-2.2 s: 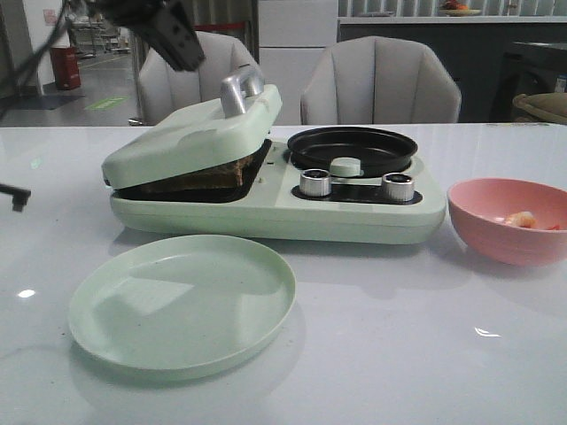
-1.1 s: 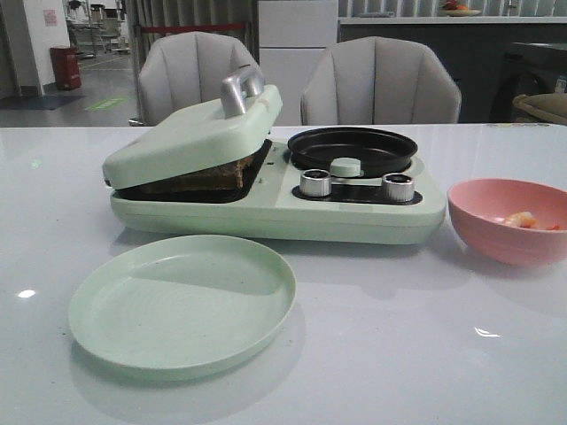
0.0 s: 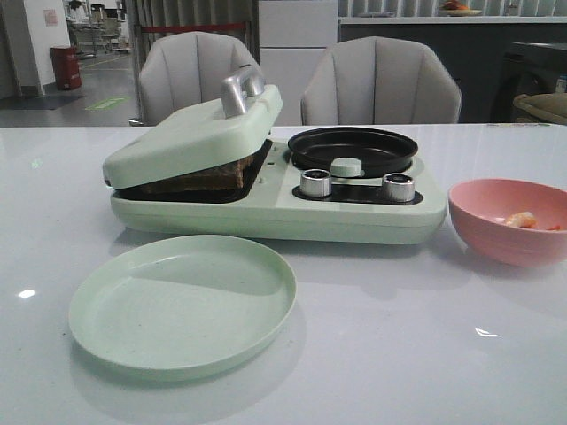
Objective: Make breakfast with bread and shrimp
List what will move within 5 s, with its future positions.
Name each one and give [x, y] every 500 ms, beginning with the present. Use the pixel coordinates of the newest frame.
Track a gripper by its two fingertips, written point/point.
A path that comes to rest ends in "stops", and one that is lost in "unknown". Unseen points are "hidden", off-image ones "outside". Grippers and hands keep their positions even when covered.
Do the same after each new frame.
pink bowl: [516, 221] [516, 221] [516, 221] [516, 221] [516, 221] [520, 219] [506, 176] [438, 69] [353, 65] [368, 61] [366, 42]
shrimp: [520, 223] [520, 223] [520, 223] [520, 223] [520, 223] [524, 221] [510, 183] [438, 81] [357, 84] [374, 87] [369, 86]
shrimp: [542, 233] [542, 233] [542, 233] [542, 233] [542, 233] hidden hidden hidden [345, 101] [356, 103] [349, 118]
robot's right gripper: outside outside outside outside outside [550, 208]/outside [542, 182]/[558, 187] [458, 77]/[471, 82] [382, 67]/[395, 68] [413, 57]/[428, 55] [401, 1]/outside

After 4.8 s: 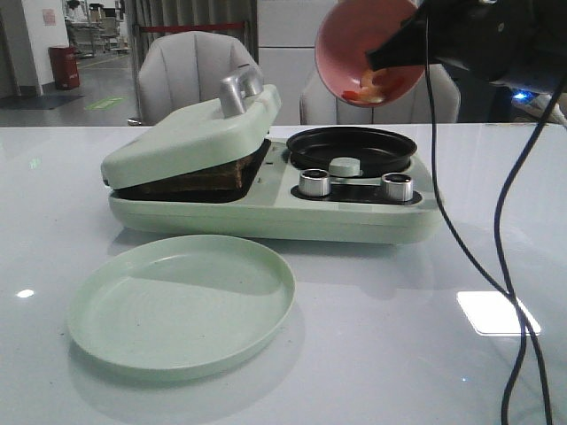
pink bowl: [371, 50] [359, 28] [365, 41] [413, 29] [486, 63] [524, 165] [529, 214] [527, 220] [526, 226] stops
shrimp: [373, 82] [363, 91] hidden hidden hidden hidden hidden hidden hidden hidden hidden
shrimp: [362, 96] [329, 151] [315, 154] stops
robot's right gripper: [407, 30]/[422, 24] [395, 1]/outside [398, 46]/[413, 44] [440, 38]/[456, 42] [536, 57]/[556, 61] outside outside [547, 123]/outside outside outside outside

